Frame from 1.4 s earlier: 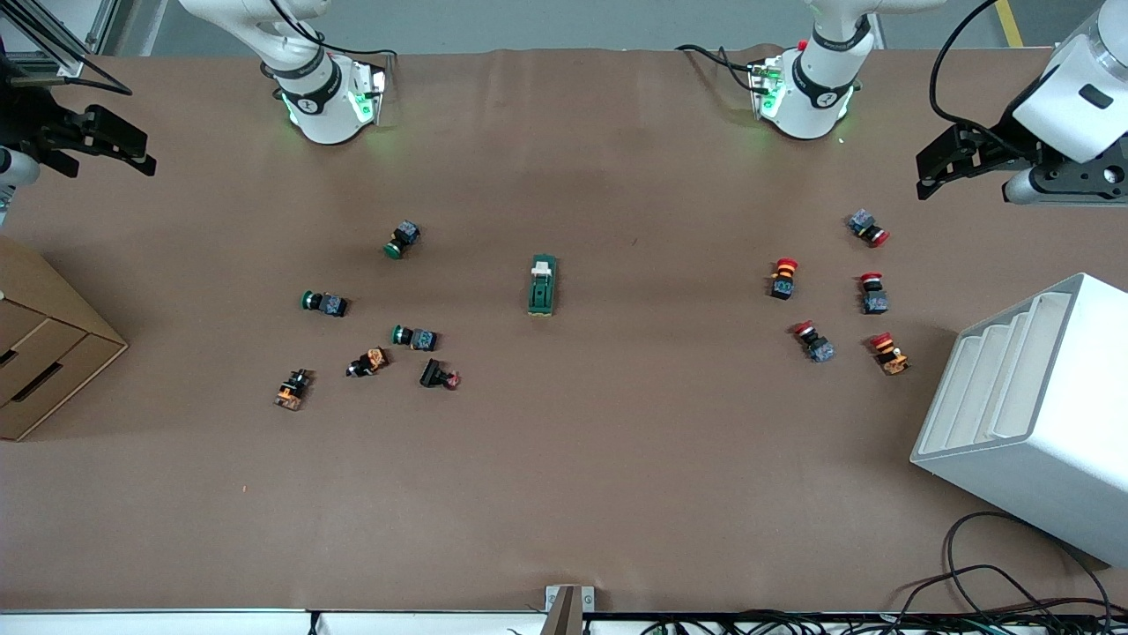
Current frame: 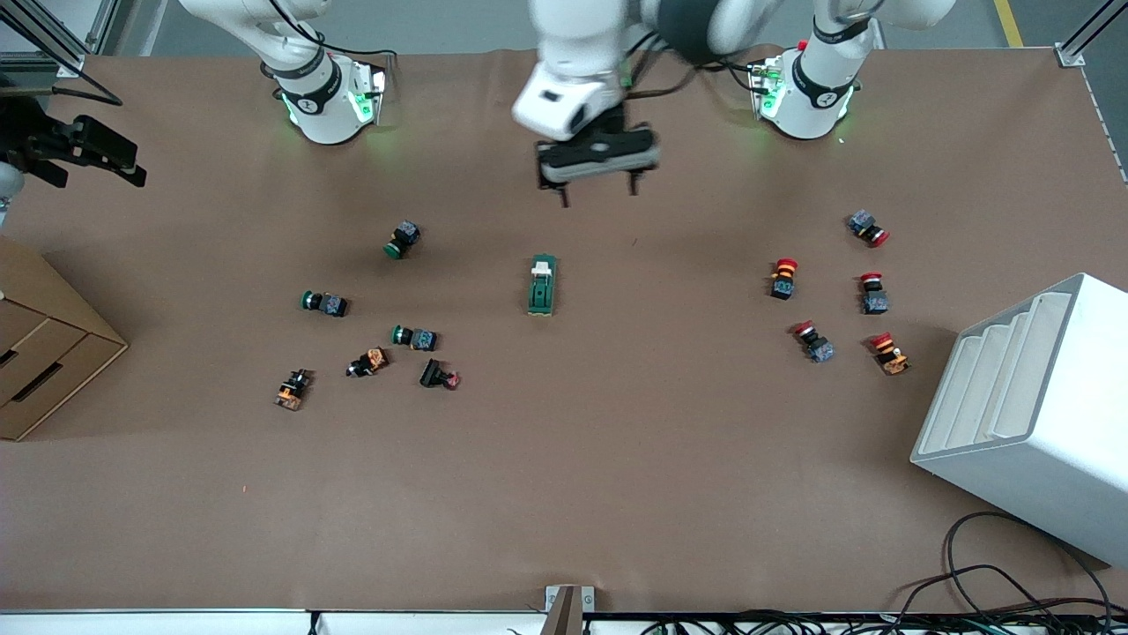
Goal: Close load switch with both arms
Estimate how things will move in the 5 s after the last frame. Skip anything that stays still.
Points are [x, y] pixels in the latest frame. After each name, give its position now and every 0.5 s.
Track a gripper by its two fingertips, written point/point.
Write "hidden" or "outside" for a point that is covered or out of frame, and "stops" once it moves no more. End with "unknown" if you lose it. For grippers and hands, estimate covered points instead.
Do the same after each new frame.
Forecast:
robot's left gripper: [565, 202]/[627, 191] [521, 221]/[568, 207] [522, 247]/[566, 237] [525, 256]/[567, 251] [525, 263]/[565, 262] stops
robot's right gripper: [69, 182]/[142, 181] [77, 221]/[147, 222] [91, 245]/[160, 246] [203, 255]/[262, 275] [336, 270]/[385, 300] [453, 281]/[494, 309] [525, 270]/[563, 292] [539, 256]/[578, 275] [541, 259]/[579, 278] stops

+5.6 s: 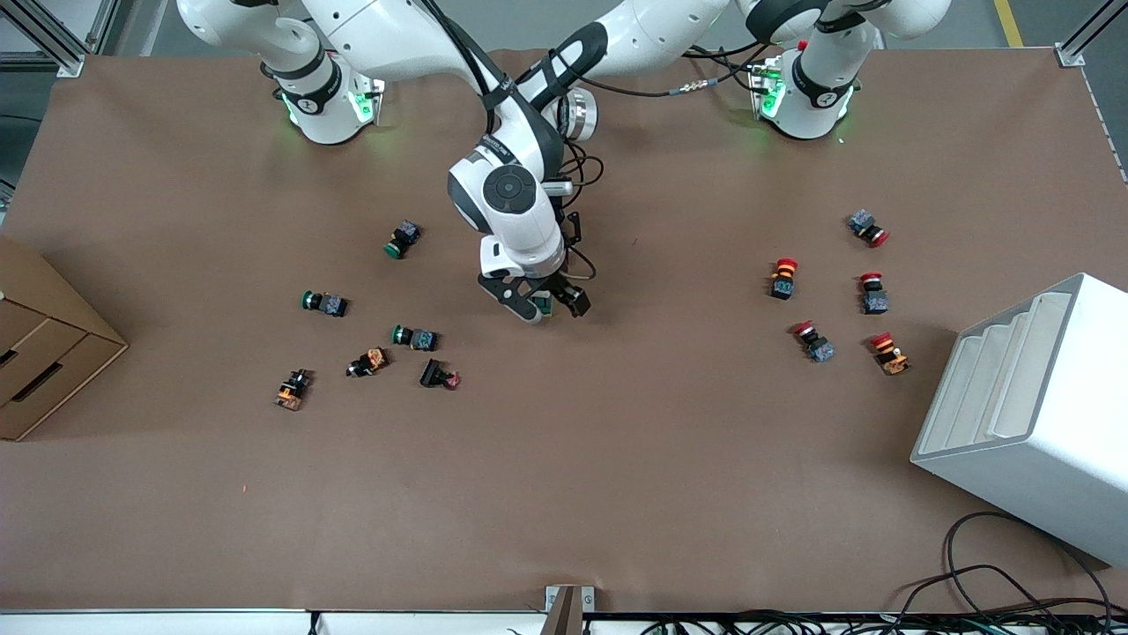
robot's left gripper: [525, 265]/[565, 264] [525, 265]/[566, 264] [525, 265]/[566, 264] [525, 265]/[566, 264] [522, 266]/[564, 266] [515, 268]/[557, 263] [496, 267]/[545, 258] [528, 264]/[588, 256] [634, 275]/[704, 268] [754, 276]/[830, 268] [932, 239]/[1013, 240]
robot's right gripper: [541, 287]/[576, 312] [540, 294]/[575, 319] [537, 305]/[572, 330] [537, 315]/[572, 340] [501, 339]/[540, 365] [373, 348]/[422, 365] [239, 335]/[295, 337] [120, 307]/[185, 301] [47, 290]/[118, 285] [53, 268]/[122, 262] [18, 238]/[93, 232]

